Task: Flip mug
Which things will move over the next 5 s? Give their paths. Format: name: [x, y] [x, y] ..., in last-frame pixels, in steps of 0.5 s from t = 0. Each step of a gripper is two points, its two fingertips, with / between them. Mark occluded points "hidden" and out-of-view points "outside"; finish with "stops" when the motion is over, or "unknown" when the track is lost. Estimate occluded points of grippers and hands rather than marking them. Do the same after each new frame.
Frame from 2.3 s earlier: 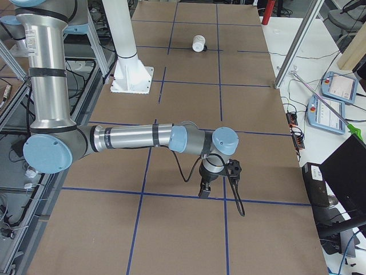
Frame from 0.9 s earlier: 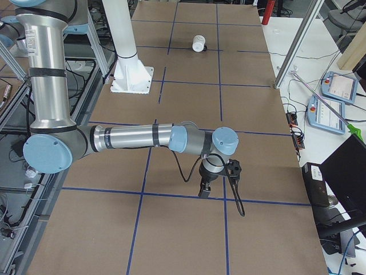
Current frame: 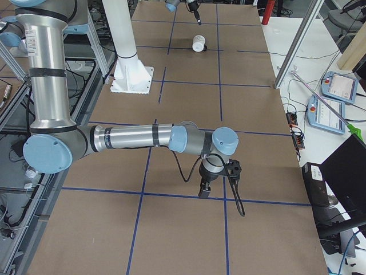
white mug: [199, 44] [199, 44] [199, 44] [199, 44] [198, 44] [200, 45] [204, 45] [208, 47] [207, 55] [206, 64] [204, 72]
left gripper: [200, 24]/[199, 24] [200, 29]/[199, 30] [199, 35]/[199, 37] [198, 37]/[198, 39] [198, 38]/[198, 40] [201, 39]/[200, 40] [206, 40]/[205, 40] [210, 42]/[209, 42] [210, 54]/[208, 53] [209, 65]/[208, 63] [209, 74]/[207, 72]

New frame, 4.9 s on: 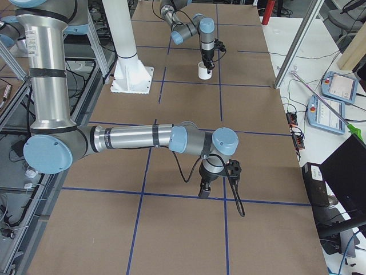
white mug: [205, 70] [202, 74] [200, 77] stops
left gripper: [209, 73]/[208, 71] [207, 76]/[205, 73] [207, 69]/[205, 67] [213, 42]/[212, 39] outside outside outside outside outside outside outside

